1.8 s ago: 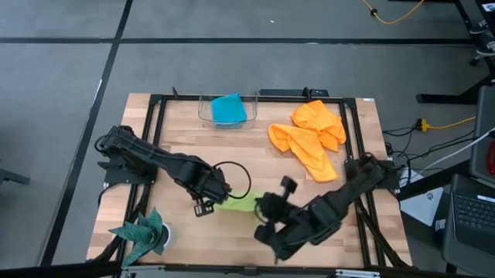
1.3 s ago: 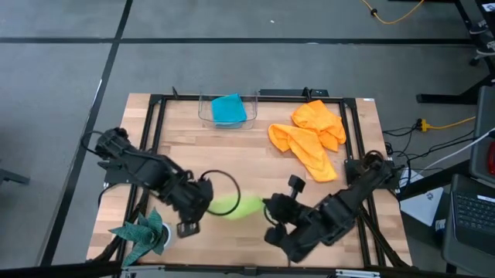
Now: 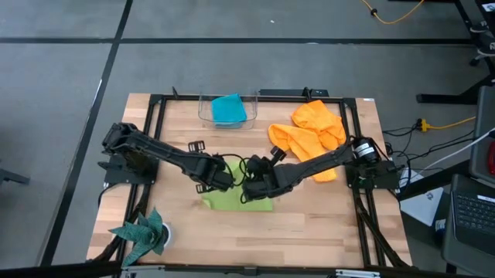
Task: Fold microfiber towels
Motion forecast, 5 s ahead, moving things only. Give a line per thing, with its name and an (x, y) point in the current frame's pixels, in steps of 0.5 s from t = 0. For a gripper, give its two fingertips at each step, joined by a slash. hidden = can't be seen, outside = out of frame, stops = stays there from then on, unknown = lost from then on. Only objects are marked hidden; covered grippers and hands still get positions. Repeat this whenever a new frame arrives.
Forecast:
robot's left gripper: (202, 164)/(202, 164) (207, 192)/(207, 192) (208, 203)/(208, 204) (201, 201)/(201, 208) (190, 185)/(191, 193) (192, 174)/(195, 181) (192, 172)/(195, 180) (192, 173)/(195, 180) (183, 161)/(185, 168) stops
robot's right gripper: (257, 160)/(257, 160) (260, 186)/(260, 186) (264, 197)/(265, 196) (263, 215)/(265, 208) (261, 206)/(264, 199) (269, 212)/(272, 206) (277, 211)/(280, 205) (280, 212)/(284, 206) (256, 206)/(259, 198) (241, 197)/(244, 189) (240, 196)/(243, 189)

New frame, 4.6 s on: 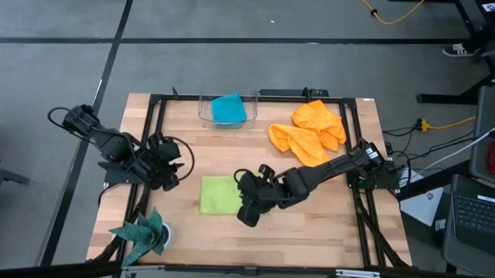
green microfiber towel: (236, 195) (236, 195) (236, 195) (236, 195) (236, 195) (236, 195) (236, 195) (236, 195) (237, 189) (240, 179) (240, 177)
robot's left gripper: (181, 157)/(184, 165) (182, 158)/(184, 165) (182, 158)/(184, 165) (182, 158)/(184, 165) (185, 157)/(188, 164) (200, 169)/(203, 176) (209, 193)/(212, 199) (211, 197)/(215, 202) (214, 174)/(217, 180) (230, 162)/(235, 166) (263, 175)/(267, 179)
robot's right gripper: (241, 198)/(244, 191) (239, 196)/(243, 188) (239, 195)/(243, 188) (236, 193)/(240, 186) (238, 201)/(242, 194) (263, 211)/(268, 205) (265, 203)/(268, 197) (301, 211)/(302, 204) (305, 205)/(305, 197) (306, 202)/(305, 194) (310, 206)/(308, 197)

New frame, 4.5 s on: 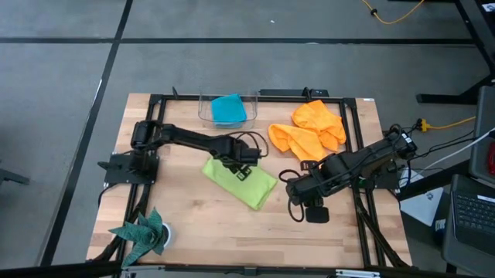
green microfiber towel: (240, 179) (240, 177) (240, 177) (239, 187) (234, 204) stops
robot's left gripper: (230, 162)/(235, 166) (263, 175)/(267, 179) (259, 186)/(264, 189) (251, 207)/(255, 211) (239, 232)/(243, 237) (234, 248)/(237, 254) (233, 248)/(235, 255) (231, 242)/(234, 255) (232, 239)/(235, 252) (230, 239)/(232, 252) (232, 235)/(235, 247)
robot's right gripper: (306, 202)/(305, 194) (310, 206)/(308, 197) (304, 218)/(302, 209) (304, 222)/(303, 213) (307, 225)/(304, 217) (295, 223)/(292, 214) (289, 229)/(287, 219) (278, 241)/(272, 225) (267, 242)/(260, 225) (264, 242)/(257, 227) (262, 238)/(256, 223)

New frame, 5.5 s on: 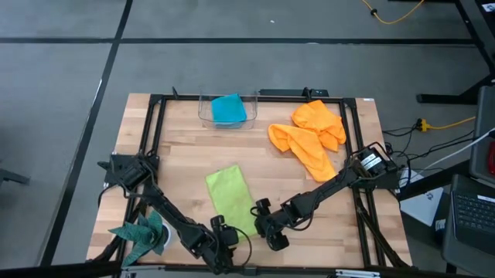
robot's left gripper: (232, 234)/(235, 246) (231, 231)/(233, 241) (231, 233)/(232, 237) (233, 245)/(233, 245) (228, 237)/(228, 237) (219, 219)/(219, 219) (218, 215)/(219, 216) (213, 210)/(216, 215) (205, 212)/(208, 218) (198, 202)/(200, 209) (181, 188)/(185, 195)
robot's right gripper: (262, 236)/(256, 222) (261, 231)/(258, 222) (259, 227)/(259, 226) (261, 229)/(261, 229) (254, 222)/(254, 222) (243, 200)/(243, 200) (240, 195)/(240, 194) (239, 199)/(239, 190) (247, 204)/(246, 191) (242, 218)/(240, 205) (220, 168)/(227, 159)

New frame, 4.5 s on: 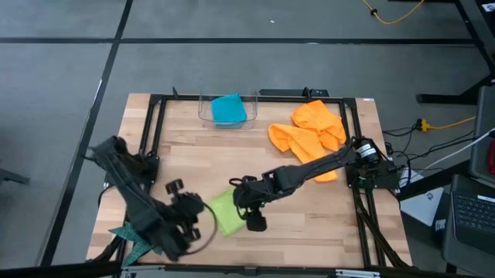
clear plastic container: (228, 110) (228, 110) (230, 110) (236, 111) (241, 112) (244, 112) (244, 112) (247, 114) stops
folded blue towel: (228, 110) (228, 110) (230, 110) (235, 111) (239, 112) (243, 113) (243, 113) (246, 117) (241, 120) stops
robot's left gripper: (198, 202)/(200, 209) (181, 188)/(185, 195) (187, 180)/(191, 187) (192, 171)/(196, 176) (193, 168)/(197, 173) (193, 168)/(197, 173) (193, 168)/(197, 174) (194, 170)/(198, 176) stops
robot's right gripper: (242, 218)/(240, 205) (220, 168)/(227, 159) (216, 101)/(224, 100) (238, 108)/(247, 105) (263, 112)/(273, 107) (246, 106)/(256, 101) (236, 120)/(245, 115) (245, 128)/(255, 125) (236, 115)/(246, 112) (236, 116)/(245, 111) (243, 123)/(252, 117)

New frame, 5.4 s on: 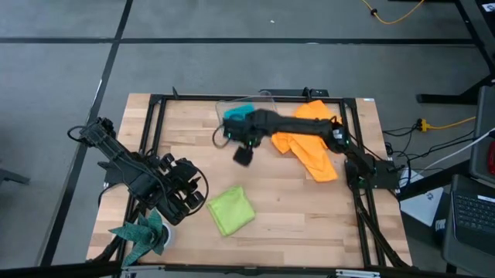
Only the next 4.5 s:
green microfiber towel: (230, 210) (230, 210) (230, 210) (230, 210) (230, 210) (230, 212) (229, 209) (231, 195) (235, 174) (236, 141)
robot's left gripper: (196, 172)/(200, 177) (199, 178)/(203, 184) (203, 185)/(207, 191) (203, 185)/(207, 191) (203, 186)/(206, 192) (203, 186)/(206, 192) (203, 186)/(206, 192) (202, 185)/(205, 192) (194, 186)/(198, 192) (192, 188)/(195, 194)
robot's right gripper: (245, 152)/(250, 141) (245, 203)/(245, 189) (239, 230)/(235, 216) (230, 211)/(230, 198) (230, 201)/(230, 190) (234, 208)/(232, 197) (232, 204)/(232, 203) (231, 185)/(231, 185) (232, 175)/(232, 175) (231, 154)/(231, 153)

